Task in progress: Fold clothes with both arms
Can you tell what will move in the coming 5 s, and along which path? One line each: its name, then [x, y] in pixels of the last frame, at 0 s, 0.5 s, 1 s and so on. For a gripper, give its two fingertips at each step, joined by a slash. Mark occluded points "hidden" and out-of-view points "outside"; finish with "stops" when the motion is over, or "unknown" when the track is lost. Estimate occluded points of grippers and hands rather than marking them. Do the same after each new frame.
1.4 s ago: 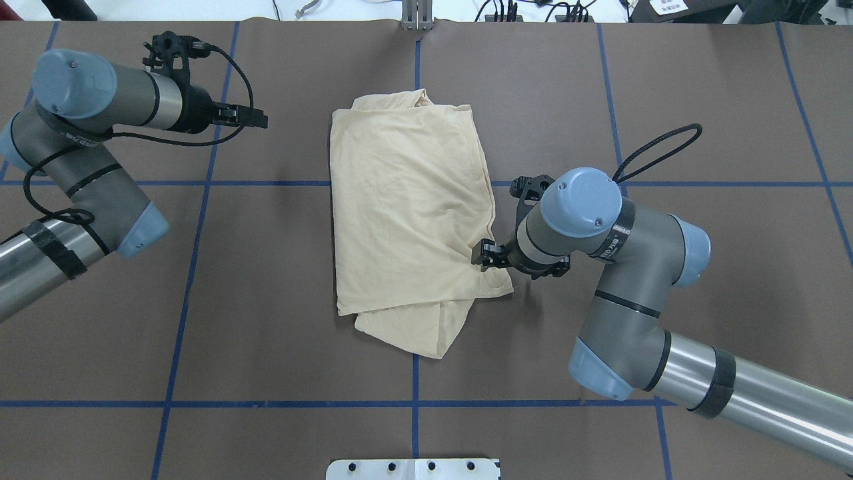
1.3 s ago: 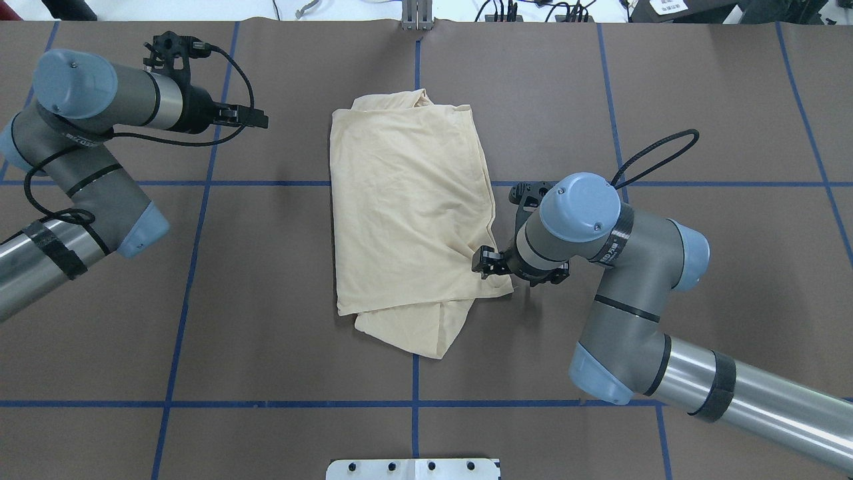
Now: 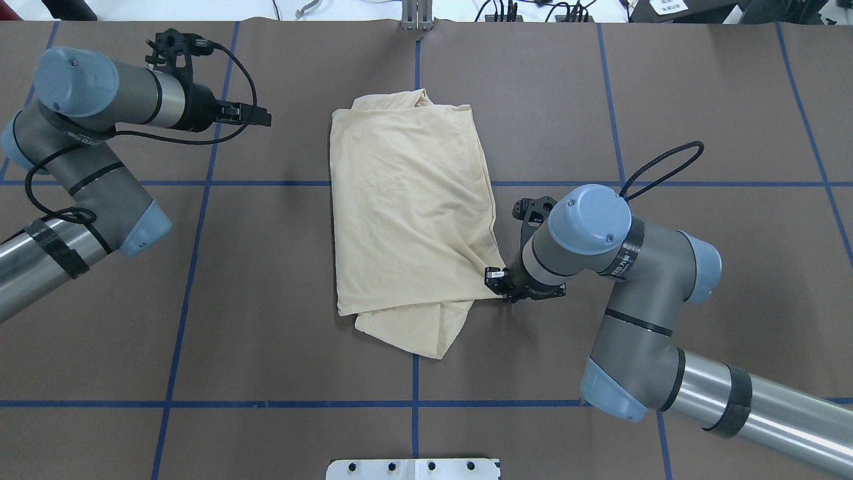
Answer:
robot's left gripper: [229, 117]/[269, 120] [230, 116]/[270, 120] [231, 115]/[271, 119] [238, 118]/[278, 121] [273, 167]/[311, 157] [317, 259]/[356, 241] [332, 307]/[373, 289] [337, 318]/[375, 302] [337, 319]/[375, 304] stops
robot's right gripper: [504, 297]/[512, 298] [509, 303]/[511, 303] [513, 318]/[515, 318] [498, 320]/[516, 322] [486, 287]/[533, 295] [477, 275]/[527, 286] [470, 272]/[521, 285] [471, 269]/[521, 283] [472, 267]/[522, 281] stops

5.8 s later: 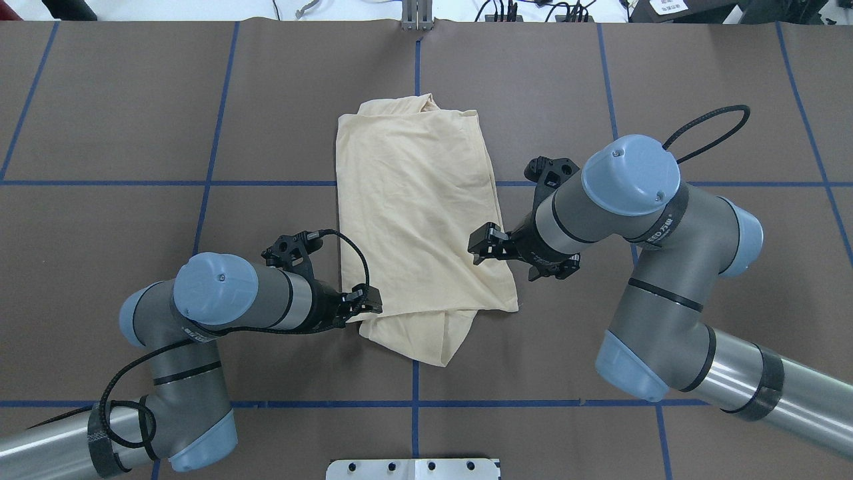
robot's left gripper: [346, 320]/[380, 307] [343, 319]/[377, 305] [351, 317]/[374, 308] [363, 311]/[364, 311] [363, 308]/[364, 308] stops
robot's right gripper: [477, 260]/[527, 275] [478, 258]/[528, 273] [480, 254]/[530, 269] [479, 253]/[529, 268] [469, 271]/[518, 292] [440, 285]/[485, 308] [438, 286]/[482, 308] [447, 292]/[491, 314] [445, 298]/[489, 319] [441, 303]/[485, 324] [446, 306]/[480, 323]

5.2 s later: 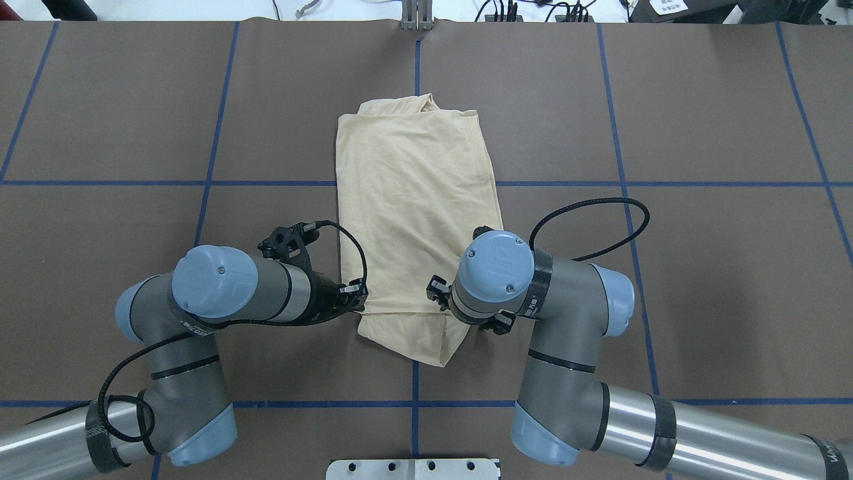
cream shirt: [418, 224] [418, 224] [418, 224] [419, 227] [423, 242] [425, 274] [425, 258] [425, 235] [424, 216] [422, 208] [422, 205]
robot's left gripper: [361, 305]/[362, 304] [361, 305]/[362, 305] [362, 305]/[363, 305] [362, 306]/[363, 305] [378, 334]/[379, 334] [389, 370]/[390, 370] [378, 324]/[379, 324] [353, 255]/[354, 254] [361, 201]/[362, 201] [350, 174]/[351, 173] [350, 167]/[351, 167]
robot's right gripper: [446, 306]/[480, 323] [453, 307]/[469, 317] [461, 307]/[464, 309] [460, 306]/[463, 308] [459, 333]/[462, 335] [457, 371]/[461, 373] [464, 325]/[468, 327] [465, 254]/[469, 256] [456, 190]/[460, 192] [451, 158]/[454, 160] [446, 148]/[449, 150]

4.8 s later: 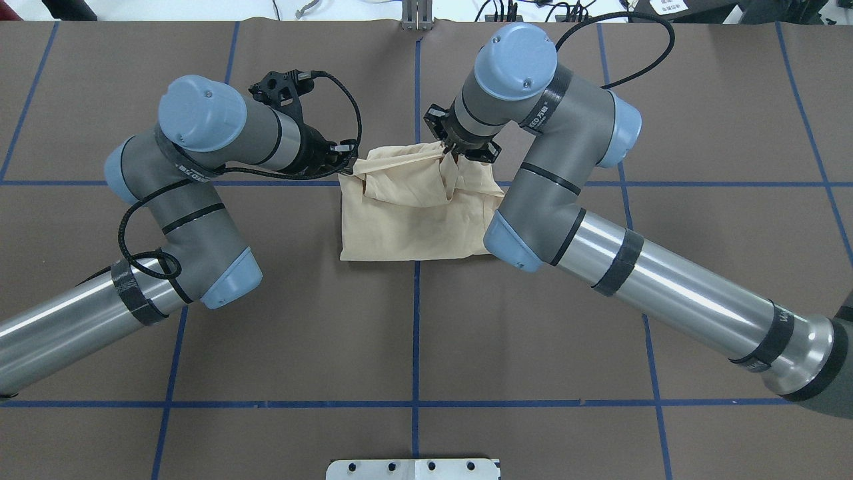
robot's left gripper: [349, 168]/[350, 168] [355, 165]/[356, 165] [356, 165]/[358, 165] [345, 166]/[368, 160] [317, 151]/[358, 139] [269, 138]/[311, 127] [173, 115]/[217, 114] [45, 95]/[94, 105] outside/[39, 93] outside/[27, 94] outside
robot's right gripper: [448, 150]/[451, 152] [445, 149]/[448, 151] [443, 152]/[446, 154] [436, 144]/[460, 159] [450, 113]/[489, 139] [495, 92]/[538, 111] [566, 100]/[613, 106] [656, 92]/[705, 94] [705, 78]/[756, 87] [716, 81]/[765, 91] [784, 107]/[835, 100]

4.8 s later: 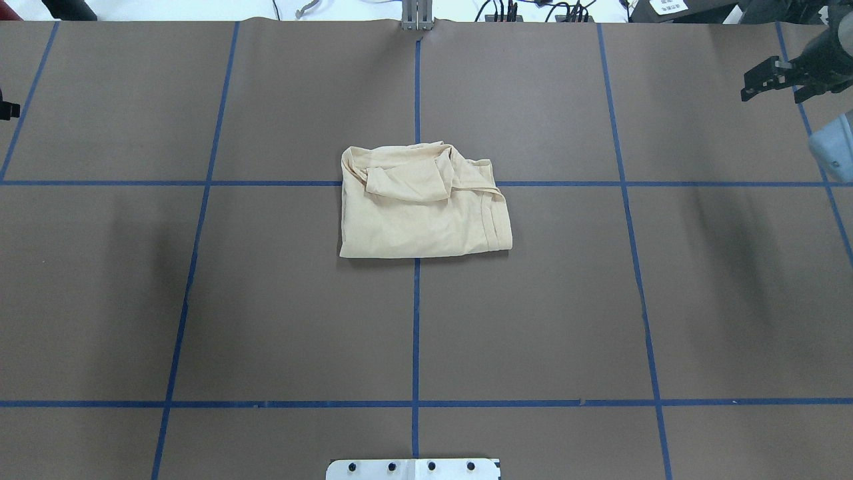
robot's left gripper: outside/[15, 111] outside outside outside outside outside outside outside outside stops
robot's right gripper: [746, 96]/[796, 98] [841, 108]/outside outside outside outside outside outside outside outside stops

